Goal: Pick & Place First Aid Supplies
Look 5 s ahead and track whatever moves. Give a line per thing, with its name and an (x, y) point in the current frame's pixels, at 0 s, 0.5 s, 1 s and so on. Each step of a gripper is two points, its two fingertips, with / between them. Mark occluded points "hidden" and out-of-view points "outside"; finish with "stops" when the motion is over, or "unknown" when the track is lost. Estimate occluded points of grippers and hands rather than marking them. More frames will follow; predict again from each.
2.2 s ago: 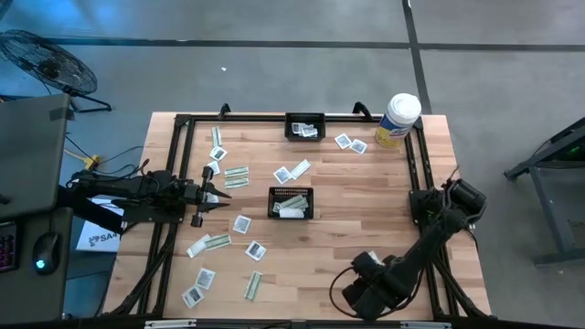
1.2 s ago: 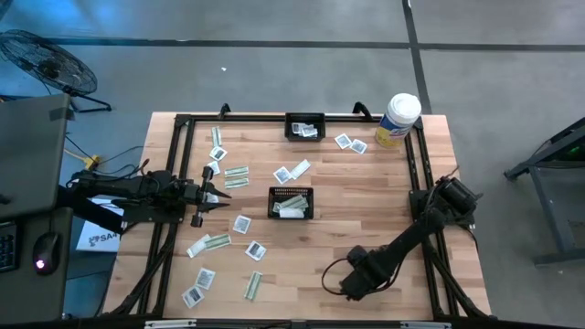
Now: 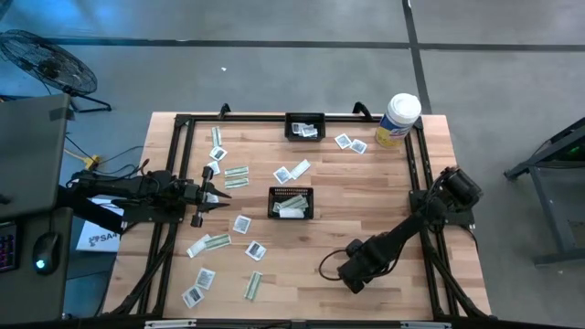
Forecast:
robot's right gripper: (368, 273)/(371, 270) (368, 270)/(368, 269) (349, 251)/(349, 251) (306, 189)/(306, 189) (303, 117)/(303, 117) (306, 129)/(306, 129) (303, 129)/(308, 127) (336, 130)/(342, 126) (339, 142)/(344, 138) (337, 159)/(341, 155) (342, 187)/(346, 182)

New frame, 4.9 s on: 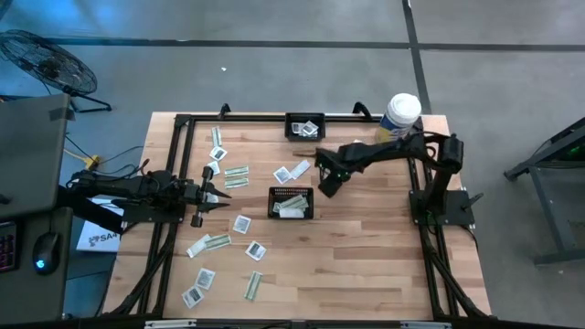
robot's right gripper: (338, 183)/(342, 179) (352, 200)/(356, 195) (350, 203)/(355, 199) (354, 205)/(361, 204) (353, 202)/(359, 202) (356, 201)/(363, 201) (357, 205)/(361, 205) (362, 202)/(362, 202) (344, 174)/(344, 174) (325, 129)/(325, 129) (323, 120)/(323, 120)

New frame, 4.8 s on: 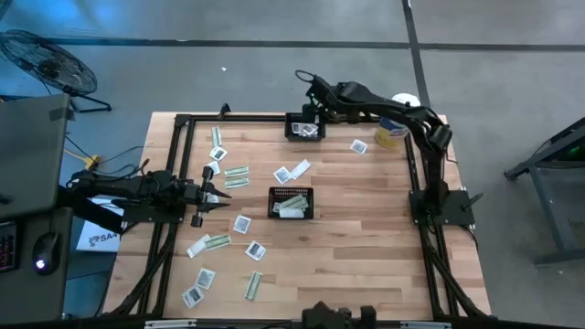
robot's right gripper: (325, 119)/(325, 119) (312, 125)/(312, 125) (310, 128)/(312, 128) (335, 124)/(340, 123) (351, 139)/(354, 139) (355, 149)/(357, 149) (351, 185)/(352, 184) (338, 185)/(344, 183) (342, 187)/(347, 185) (346, 188)/(347, 188) (330, 176)/(330, 176)

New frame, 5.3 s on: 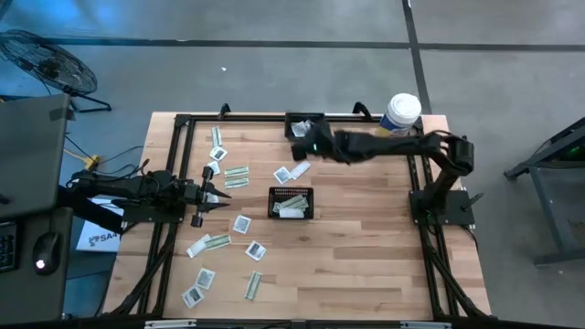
square alcohol wipe packet: (282, 175) (282, 175) (282, 175) (282, 175) (282, 175) (282, 175) (282, 175) (282, 175) (301, 175) (317, 176) (328, 177)
long wrapped bandage: (300, 169) (300, 169) (300, 169) (300, 169) (300, 169) (300, 169) (300, 169) (300, 169) (321, 170) hidden hidden
robot's right gripper: (307, 140)/(307, 140) (297, 119)/(297, 119) (297, 123)/(303, 122) (301, 152)/(308, 150) (296, 147)/(302, 146) (289, 153)/(295, 153) (290, 158)/(296, 157) (293, 168)/(298, 166) (307, 171)/(313, 169) (354, 177)/(359, 173) (355, 174)/(361, 172)

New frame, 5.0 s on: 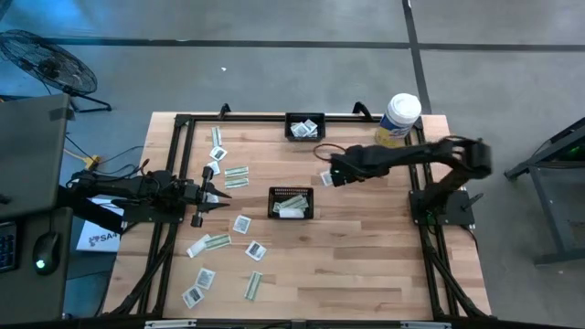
robot's right gripper: (354, 173)/(360, 171) (354, 173)/(359, 172) (357, 174)/(357, 173) (367, 171)/(367, 171) (326, 186)/(326, 186) (295, 196)/(295, 196) (297, 200)/(302, 197) (327, 186)/(333, 183) (334, 182)/(337, 180) stops

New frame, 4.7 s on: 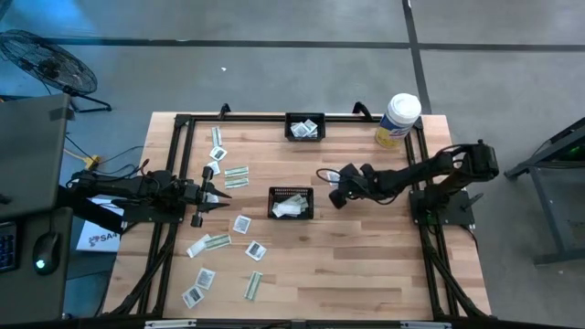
square alcohol wipe packet: (335, 177) (335, 177) (335, 187) (346, 214) (352, 227) (355, 226) (355, 224) (354, 225) hidden hidden hidden
robot's right gripper: (340, 182)/(340, 182) (337, 178)/(338, 178) (340, 193)/(340, 193) (354, 222)/(354, 222) (348, 231)/(349, 229) (348, 239)/(349, 234) (352, 236)/(352, 233) (350, 233)/(350, 233) (335, 227)/(335, 227) (321, 194)/(321, 194) (306, 127)/(306, 127)

